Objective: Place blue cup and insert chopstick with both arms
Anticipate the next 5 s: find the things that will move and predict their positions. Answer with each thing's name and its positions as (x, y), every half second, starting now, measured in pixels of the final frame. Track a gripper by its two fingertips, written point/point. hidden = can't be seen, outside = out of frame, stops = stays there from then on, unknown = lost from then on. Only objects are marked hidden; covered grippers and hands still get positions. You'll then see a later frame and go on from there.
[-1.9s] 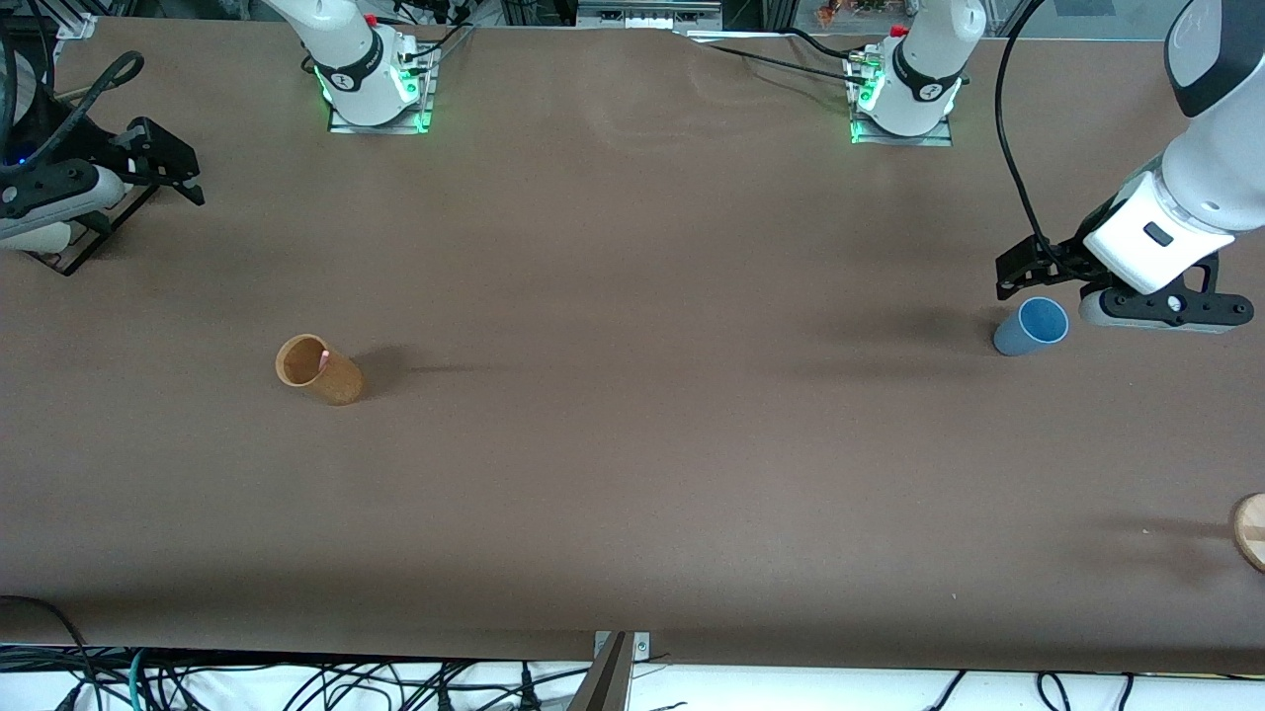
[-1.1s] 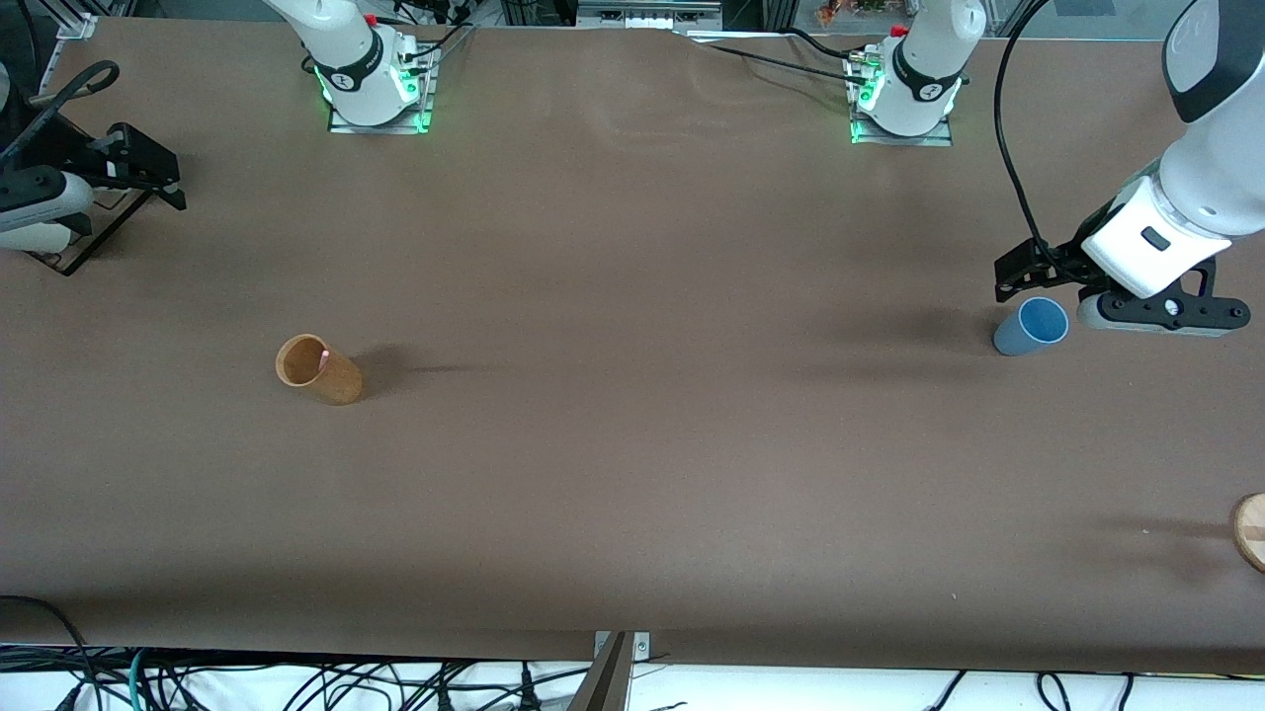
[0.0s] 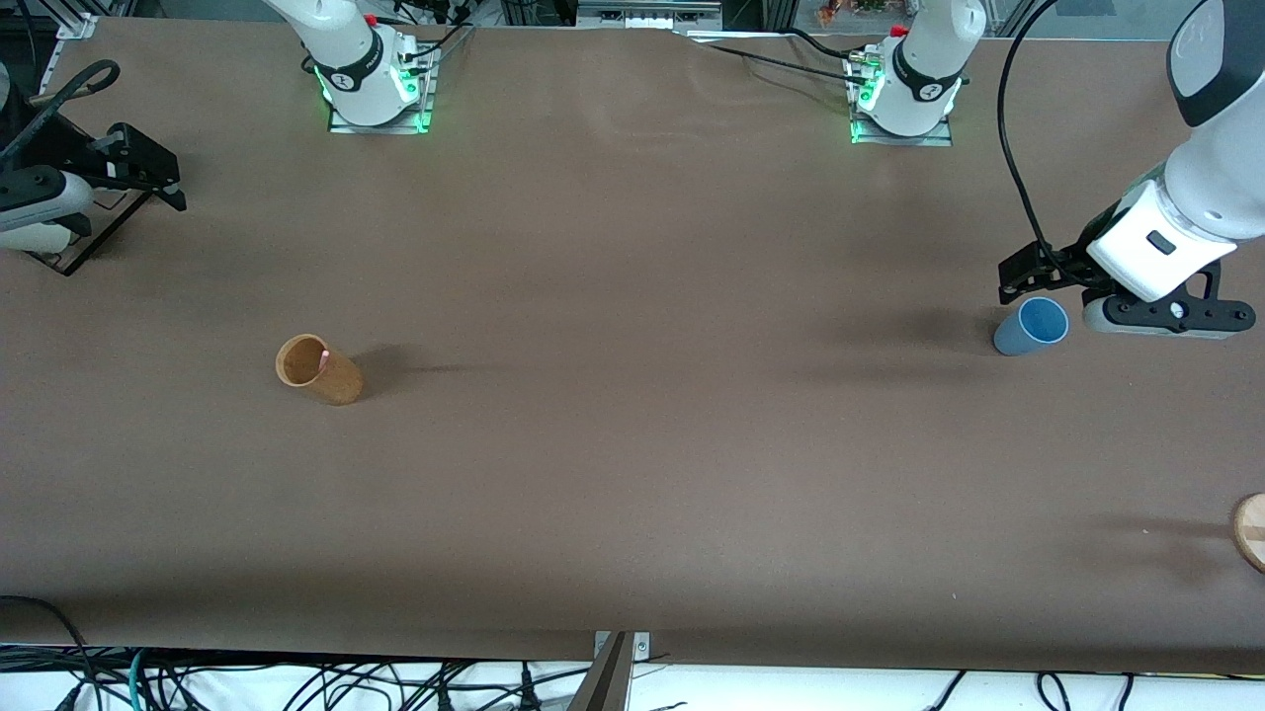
robot's left gripper: (1004, 295)/(1081, 301) (1006, 297)/(1083, 302) (1004, 296)/(1081, 302) (1004, 296)/(1080, 302) (1003, 296)/(1080, 302) (1003, 296)/(1079, 302) (1002, 297)/(1079, 302) (1057, 326)/(1129, 328) (1086, 340)/(1148, 346) (1069, 325)/(1128, 333) (1051, 322)/(1105, 330)
robot's right gripper: (93, 229)/(180, 205) (93, 229)/(180, 205) (93, 228)/(180, 205) (92, 224)/(180, 201) (104, 226)/(189, 202) (182, 293)/(254, 266) (247, 350)/(309, 323) (292, 378)/(343, 353) (307, 377)/(341, 360) (316, 374)/(335, 364) (318, 373)/(330, 367)

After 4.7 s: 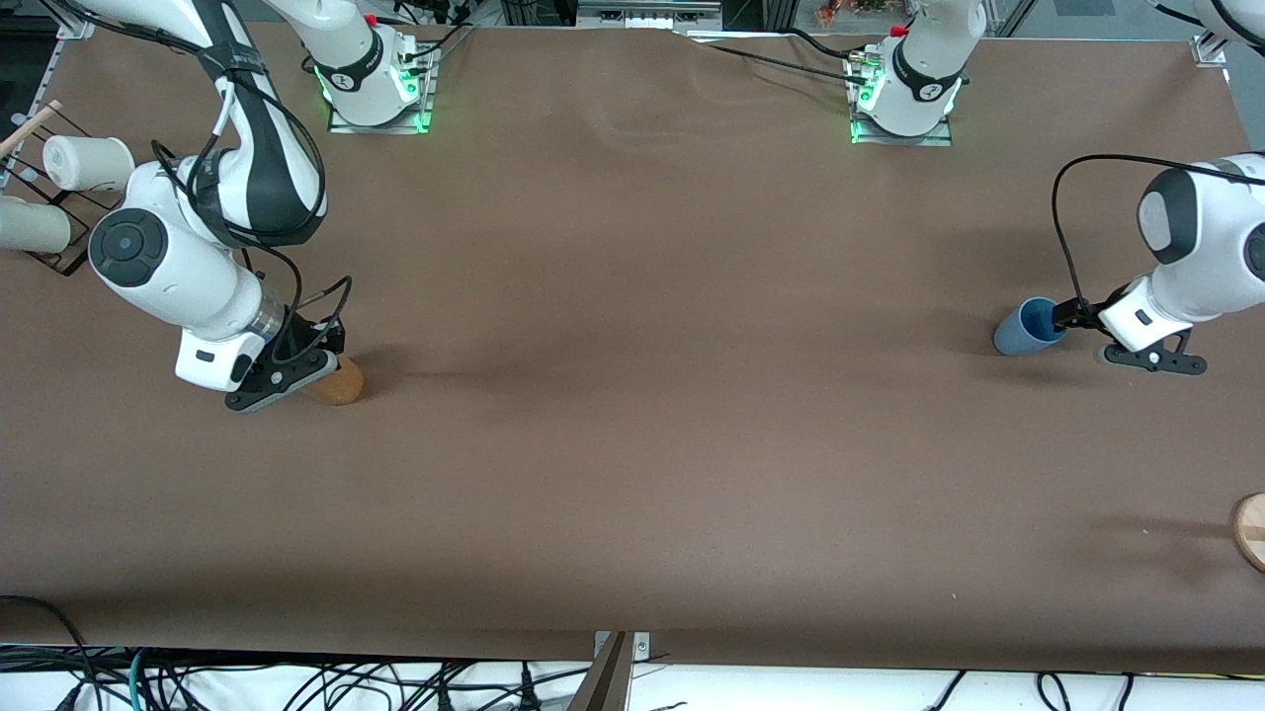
blue cup: (1030, 326) (1031, 328) (1031, 330) (1004, 330) (842, 323) (698, 318) (678, 328) stops
pink chopstick: hidden hidden hidden (296, 338) (292, 340) (295, 338) (357, 308) (458, 285) (563, 264) (615, 282) (655, 308)
robot's left gripper: (1059, 326)/(1117, 335) (1051, 322)/(1092, 327) (1059, 327)/(1063, 327) (1052, 334)/(1055, 334) (857, 307)/(861, 307) (715, 315)/(718, 315) (698, 325)/(701, 325) (692, 319)/(723, 325) (751, 295)/(818, 299) (934, 333)/(1007, 339) (978, 312)/(1054, 326)
robot's right gripper: (317, 373)/(334, 365) (317, 374)/(325, 370) (305, 373)/(309, 371) (266, 360)/(271, 357) (266, 351)/(271, 348) (284, 348)/(288, 345) (342, 337)/(348, 335) (427, 316)/(433, 315) (527, 292)/(532, 292) (622, 316)/(627, 316) (638, 345)/(644, 345)

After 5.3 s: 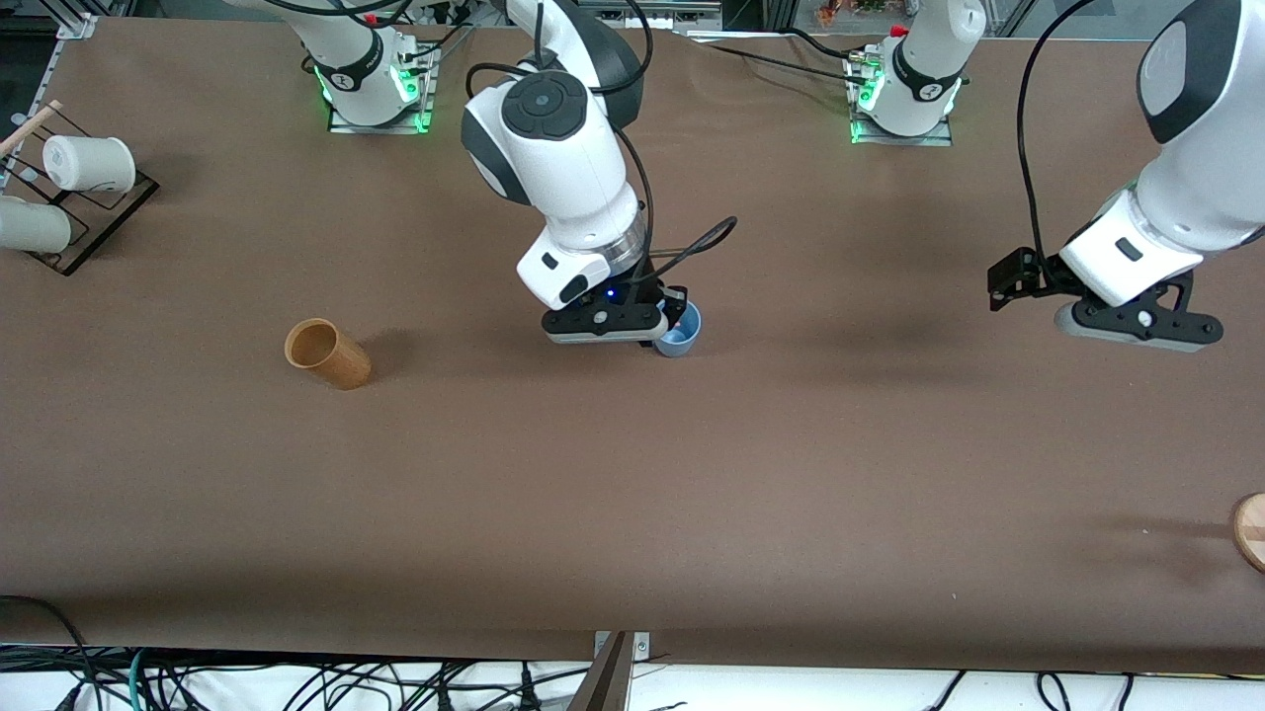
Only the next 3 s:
robot's left gripper: (994, 305)/(1071, 316) (1009, 281)/(1083, 290) (1010, 278)/(1085, 288) (1011, 278)/(1088, 288) (1007, 283)/(1084, 294) stops
robot's right gripper: (645, 343)/(650, 342) (644, 340)/(652, 340) (615, 340)/(662, 340) (439, 321)/(513, 317) (230, 257)/(308, 241) (198, 229)/(277, 211) (180, 227)/(261, 211)

